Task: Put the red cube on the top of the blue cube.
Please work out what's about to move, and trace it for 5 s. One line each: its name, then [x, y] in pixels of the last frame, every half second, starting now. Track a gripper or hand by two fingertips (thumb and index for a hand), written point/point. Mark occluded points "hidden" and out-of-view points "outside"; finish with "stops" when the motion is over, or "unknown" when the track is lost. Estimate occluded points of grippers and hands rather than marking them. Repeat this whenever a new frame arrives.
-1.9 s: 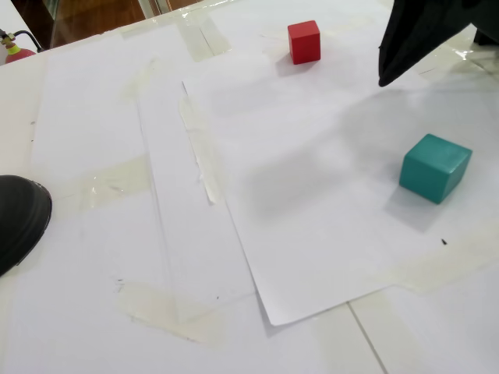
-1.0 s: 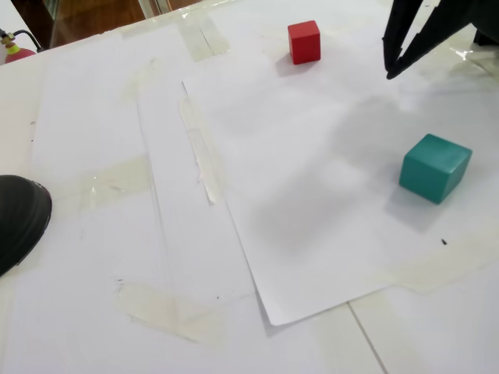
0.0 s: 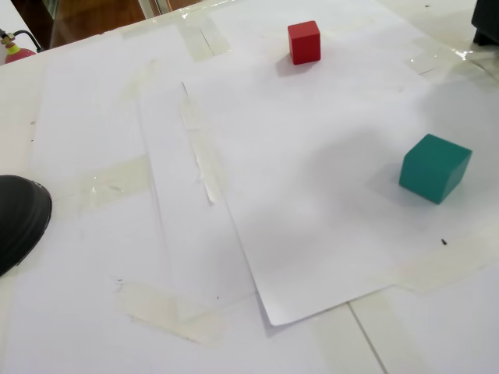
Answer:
gripper: outside outside outside outside outside [319, 9]/outside [305, 33]/[297, 13] [303, 50]/[294, 29] [304, 58]/[297, 39] [309, 64]/[302, 47] [307, 67]/[302, 52]

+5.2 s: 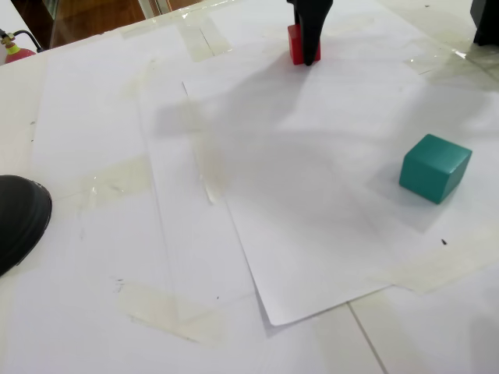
red cube: [304, 43] [316, 37] [337, 13] [368, 4] [413, 12] [452, 12] [480, 49] [468, 99] [454, 126] [448, 133] [447, 134]
gripper: [306, 67]/[301, 53] [316, 62]/[312, 51] [341, 26]/[333, 17] [381, 13]/[366, 3] [431, 34]/[407, 25] [476, 34]/[443, 27] outside/[489, 59] [485, 131]/[452, 119] [463, 160]/[433, 147] [458, 168]/[425, 153] [466, 170]/[402, 143]

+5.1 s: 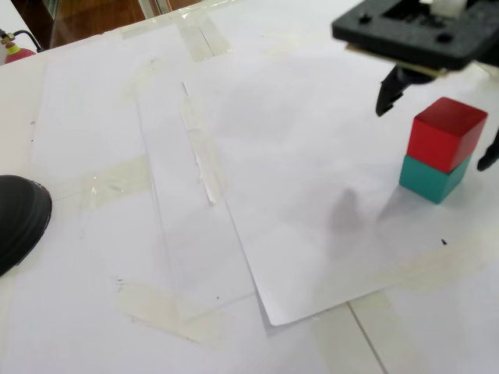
red cube: [447, 134] [447, 134] [447, 134] [451, 137] [471, 154] [496, 224] [490, 212] [490, 211] [446, 187] [402, 162] [402, 162]
teal-blue cube: [436, 168] [436, 168] [436, 168] [436, 168] [436, 168] [440, 169] hidden [313, 26] [313, 26] [312, 27] [308, 36]
human hand: outside outside outside [497, 114]/[474, 83] [490, 195]/[431, 150] [468, 164]/[418, 114] outside outside outside outside [319, 24]/[296, 27]
gripper: [474, 168]/[403, 140] outside/[433, 59] outside outside [419, 5]/[419, 5] [396, 47]/[396, 47] [396, 51]/[396, 51] [396, 50]/[396, 50] [398, 56]/[398, 56] [399, 64]/[399, 64] [399, 64]/[399, 64]

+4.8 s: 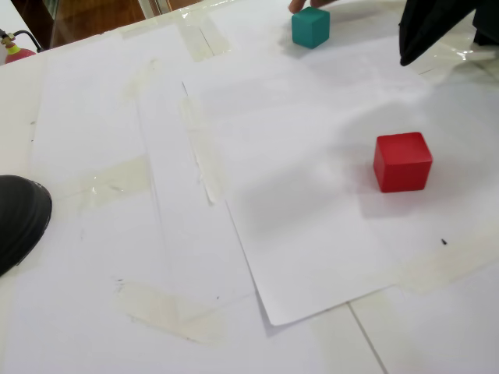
teal-blue cube: [310, 27] [306, 49] stops
human hand: [315, 5]/[293, 9] [325, 53]/[300, 54] outside outside outside outside outside outside outside outside outside
gripper: [399, 64]/[399, 64] [402, 64]/[402, 64] [400, 71]/[400, 71] [426, 19]/[426, 19] outside [435, 8]/[435, 8] [470, 95]/[470, 95] [452, 130]/[441, 123] [430, 152]/[401, 132] [407, 174]/[382, 147] [404, 184]/[383, 156]

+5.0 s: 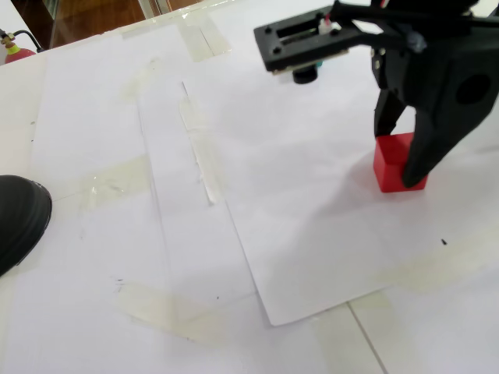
red cube: [402, 162] [402, 164] [406, 152] [398, 113] [366, 63] [332, 22] [314, 5] [301, 2] [299, 11] [303, 16] [305, 20]
gripper: [404, 184]/[383, 156] [403, 192]/[387, 171] [403, 190]/[391, 172] [408, 139]/[396, 123] [358, 86]/[346, 74] [328, 37]/[318, 27] [315, 22]/[306, 12] [302, 16]/[296, 6] [298, 31]/[293, 21] [303, 36]/[298, 26] [304, 43]/[299, 34]

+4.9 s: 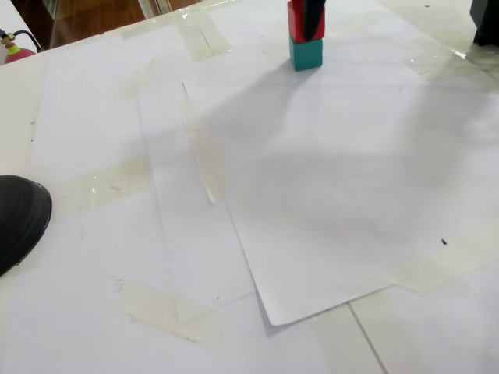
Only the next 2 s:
gripper: [306, 43]/[300, 33] [302, 43]/[297, 33] [306, 45]/[296, 26] [314, 52]/[302, 28] [305, 26]/[294, 2]

